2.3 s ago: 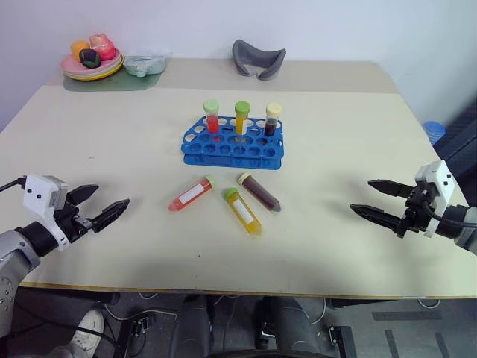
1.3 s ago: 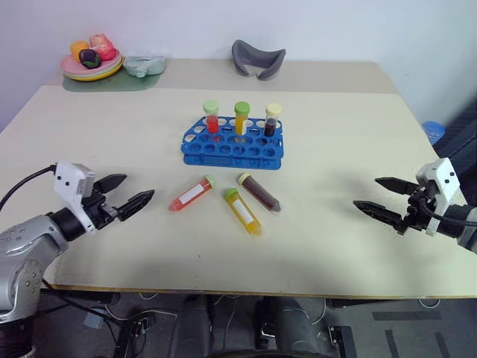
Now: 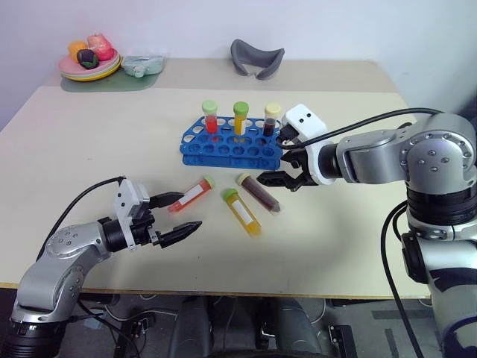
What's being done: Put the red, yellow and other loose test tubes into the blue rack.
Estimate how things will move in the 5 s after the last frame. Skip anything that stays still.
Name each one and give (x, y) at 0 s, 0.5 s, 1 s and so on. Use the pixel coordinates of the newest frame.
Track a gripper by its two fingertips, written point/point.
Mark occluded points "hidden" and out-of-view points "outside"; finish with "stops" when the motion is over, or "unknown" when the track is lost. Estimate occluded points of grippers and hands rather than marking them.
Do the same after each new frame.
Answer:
left gripper: (184, 195)/(202, 222) (188, 187)/(206, 214) (182, 181)/(202, 208) (180, 181)/(199, 207) (179, 186)/(198, 213) (182, 189)/(200, 217) (188, 194)/(204, 223) (188, 196)/(204, 226) (189, 199)/(204, 229) (190, 200)/(206, 230) (192, 198)/(208, 228)
right gripper: (280, 157)/(256, 178) (301, 156)/(277, 175) (308, 153)/(281, 173) (301, 161)/(275, 183) (287, 174)/(265, 197) (274, 180)/(253, 202) (273, 181)/(253, 202) (270, 183)/(251, 205) (267, 185)/(249, 206) (263, 189)/(251, 204) (262, 192)/(252, 203)

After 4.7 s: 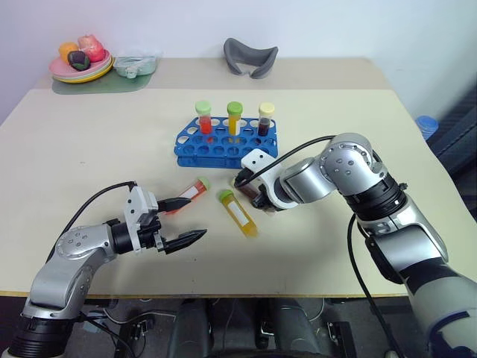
dark brown test tube with cream cap: (253, 195) (253, 181) (253, 148) (263, 115) (265, 114) (265, 124) (263, 126) (264, 128) (264, 132) (265, 141) (262, 142)
left gripper: (191, 200)/(207, 230) (191, 198)/(208, 228) (190, 198)/(207, 228) (190, 195)/(207, 224) (190, 188)/(208, 215) (189, 180)/(209, 206) (188, 176)/(208, 202) (189, 174)/(210, 199) (189, 174)/(210, 199) (189, 174)/(210, 199) (170, 175)/(191, 200)
right gripper: (262, 192)/(253, 203) (262, 179)/(252, 189) (262, 146)/(251, 155) (272, 119)/(255, 127) (273, 118)/(254, 124) (272, 126)/(254, 131) (270, 129)/(252, 131) (271, 131)/(254, 133) (273, 128)/(252, 133) (278, 119)/(247, 131) (304, 126)/(274, 149)

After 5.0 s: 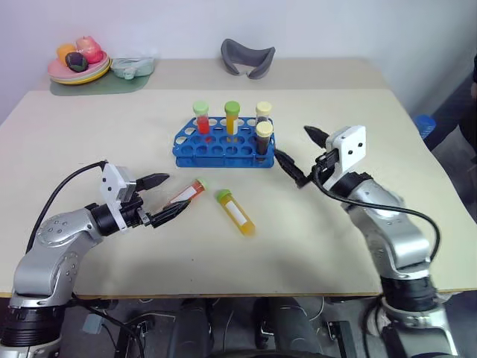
yellow test tube with green cap: (236, 213) (239, 213) (238, 213) (239, 212) (244, 209) (244, 208) (247, 204) (236, 176) (226, 148) (222, 133) (226, 132)
left gripper: (170, 175)/(191, 200) (162, 189)/(178, 219) (171, 197)/(185, 227) (175, 198)/(188, 228) (179, 198)/(192, 228) (183, 198)/(196, 229) (181, 201)/(194, 232) (177, 193)/(192, 222) (172, 185)/(190, 212) (169, 179)/(189, 205) (169, 178)/(189, 203)
right gripper: (304, 126)/(274, 149) (255, 175)/(232, 196) (253, 190)/(231, 213) (256, 197)/(237, 217) (263, 201)/(246, 219) (264, 201)/(248, 220) (257, 206)/(248, 216) (247, 179)/(235, 189) (237, 152)/(222, 162) (232, 137)/(216, 147) (235, 136)/(218, 144)

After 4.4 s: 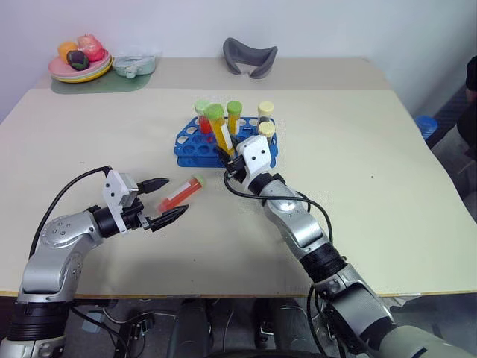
yellow test tube with green cap: (221, 133) (225, 132) (229, 131) (233, 132) (233, 138) (234, 141) (235, 141) stops
left gripper: (169, 180)/(189, 205) (169, 178)/(189, 204) (169, 176)/(190, 202) (169, 175)/(190, 201) (169, 175)/(190, 201) (161, 169)/(184, 193) (161, 168)/(183, 190) (161, 177)/(184, 202) (172, 177)/(195, 202) (171, 180)/(190, 202) (173, 187)/(181, 197)
right gripper: (232, 137)/(215, 148) (234, 136)/(218, 144) (237, 136)/(220, 141) (240, 136)/(223, 139) (242, 128)/(213, 137) (244, 91)/(208, 110) (270, 165)/(256, 199) (272, 195)/(265, 234) (271, 198)/(265, 237) stops

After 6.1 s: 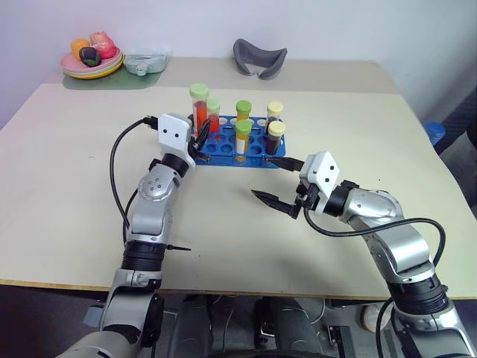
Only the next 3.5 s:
red test tube with light green cap: (200, 114) (206, 120) (213, 124) (211, 128) (212, 128) (209, 139) stops
left gripper: (191, 115)/(209, 119) (197, 121)/(215, 124) (204, 125)/(223, 128) (201, 128)/(219, 131) (203, 129)/(221, 132) (192, 128)/(231, 137) (171, 136)/(202, 151) (117, 185)/(146, 200)
right gripper: (267, 159)/(251, 190) (270, 160)/(254, 191) (271, 160)/(254, 190) (270, 160)/(254, 192) (270, 160)/(254, 192) (270, 160)/(254, 192) (282, 163)/(266, 193) (348, 189)/(330, 213)

